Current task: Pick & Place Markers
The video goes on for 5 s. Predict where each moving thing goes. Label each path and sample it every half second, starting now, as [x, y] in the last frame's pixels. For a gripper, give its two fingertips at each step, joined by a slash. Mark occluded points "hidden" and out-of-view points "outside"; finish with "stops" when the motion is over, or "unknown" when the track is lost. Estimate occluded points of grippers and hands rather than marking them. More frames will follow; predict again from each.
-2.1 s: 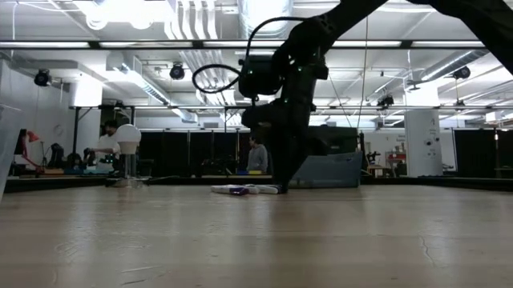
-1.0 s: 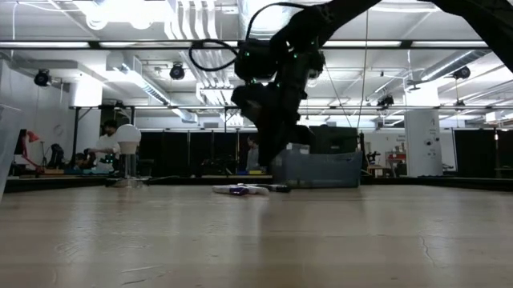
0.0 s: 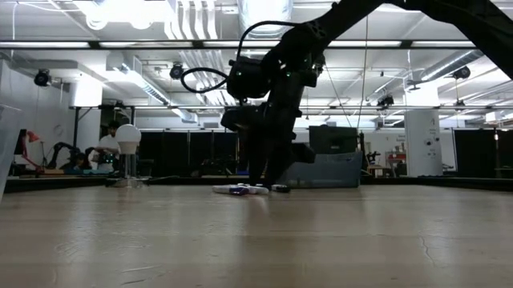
white marker with purple cap: [244, 190] [208, 192] stops
white marker with dark cap: [256, 190] [263, 188] [264, 169] [264, 133] [291, 141] hidden hidden hidden hidden hidden hidden
white marker with red cap: [227, 189] [200, 190] [195, 190] stops
robot's right gripper: [253, 183]/[264, 187] [258, 197]/[263, 199] [255, 178]/[257, 179] [255, 135]/[257, 136] [298, 142]/[300, 142] [304, 147]/[313, 148] [288, 122]/[299, 128] [264, 143]/[277, 148] [267, 171]/[280, 173] [272, 186]/[284, 188] [278, 193]/[282, 194]

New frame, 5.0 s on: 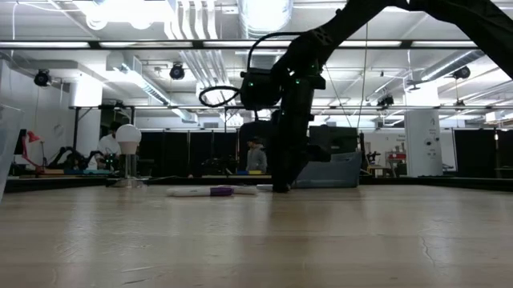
white marker with black cap: [273, 188] [252, 158] [286, 142] [311, 152] hidden hidden hidden hidden hidden hidden hidden
white marker with red cap: [238, 190] [238, 190] [238, 190] [238, 190] [238, 190] [238, 190] [238, 190] [240, 190] [242, 190] [248, 174] [256, 154]
robot's right gripper: [278, 193]/[282, 194] [264, 175]/[266, 175] [289, 140]/[291, 140] [309, 151]/[314, 151] [283, 135]/[292, 137] [238, 110]/[242, 115] [213, 121]/[218, 126] [234, 169]/[239, 171] [237, 186]/[241, 187] [243, 190]/[244, 190] [241, 152]/[242, 152]

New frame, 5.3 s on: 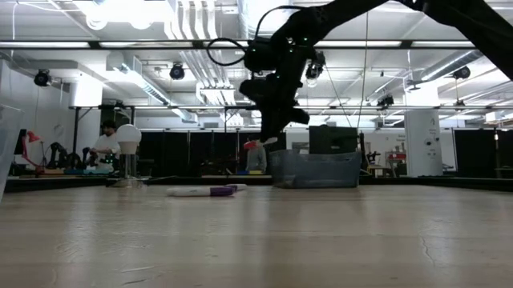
white marker with red cap: [261, 142] [305, 146] hidden hidden hidden hidden hidden hidden hidden hidden hidden
white marker with dark cap: [231, 187] [231, 187] [231, 187] [231, 187] [232, 187] [236, 187] [236, 184] [252, 152] [286, 136] [308, 148] hidden
robot's right gripper: [262, 142]/[263, 142] [306, 141]/[307, 142] [290, 136]/[301, 139] [250, 118]/[246, 121] [229, 154]/[225, 153] [234, 186]/[231, 183] [235, 190]/[234, 189] [233, 143]/[233, 143] [291, 135]/[291, 134] [305, 148]/[306, 148] [311, 152]/[316, 152]

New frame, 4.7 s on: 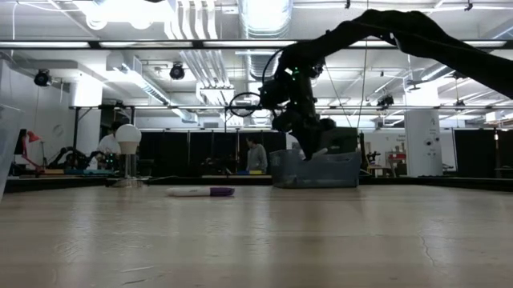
white marker with red cap: [191, 190] [191, 190] [191, 190] [191, 190] [191, 190] [191, 190] [191, 190] [191, 190] [191, 190] [189, 190] [198, 180]
robot's left gripper: outside outside [214, 59]/[217, 53] [221, 109]/[228, 101] [226, 112]/[233, 104] [222, 133]/[229, 126] [206, 164]/[213, 160] [185, 182]/[192, 180] [185, 183]/[191, 182] [183, 190]/[188, 189] [185, 193]/[186, 192]
robot's right gripper: [309, 157]/[310, 156] [313, 138]/[320, 138] [305, 66]/[309, 70] outside/[324, 3] [367, 27]/[362, 37] [377, 56]/[371, 63] [394, 78]/[388, 87] [386, 94]/[381, 98] [395, 133]/[391, 136] stops

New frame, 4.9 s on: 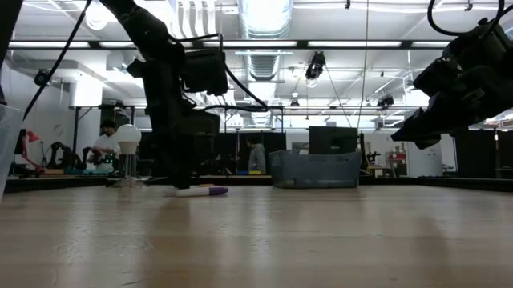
white marker with purple cap: [202, 191] [202, 191] [202, 191] [202, 191] [202, 191] [202, 191] [202, 191] [201, 191] [257, 160] hidden hidden
white marker with red cap: [188, 190] [241, 141] [280, 116] hidden hidden hidden hidden hidden hidden hidden hidden
robot's left gripper: [182, 195]/[184, 195] [244, 150]/[245, 149] [281, 113]/[283, 112] [296, 140]/[302, 135] [292, 117]/[300, 110] [247, 126]/[255, 121] [201, 177]/[209, 175] [185, 196]/[191, 196] [245, 173]/[247, 173] [287, 128]/[288, 127] [288, 134]/[295, 129]

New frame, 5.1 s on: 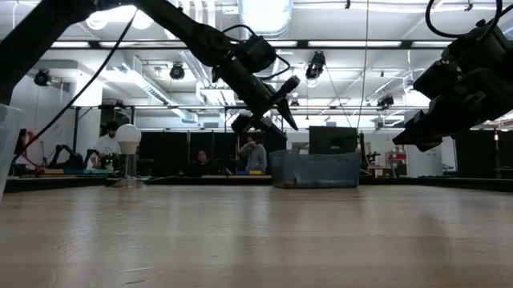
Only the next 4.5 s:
robot's left gripper: [286, 135]/[296, 127] [292, 112]/[292, 112] [258, 31]/[258, 31] [195, 32]/[195, 32] [162, 74]/[162, 74] [135, 21]/[135, 21] [131, 42]/[131, 42] [129, 77]/[129, 77] [125, 102]/[125, 102] [125, 101]/[125, 101]
robot's right gripper: [398, 139]/[394, 142] [398, 139]/[394, 142] [398, 139]/[394, 142] [398, 139]/[394, 142] [398, 139]/[394, 142] [398, 139]/[394, 142] [398, 139]/[394, 142] [398, 139]/[394, 142] [399, 124]/[395, 128] [415, 65]/[409, 69]

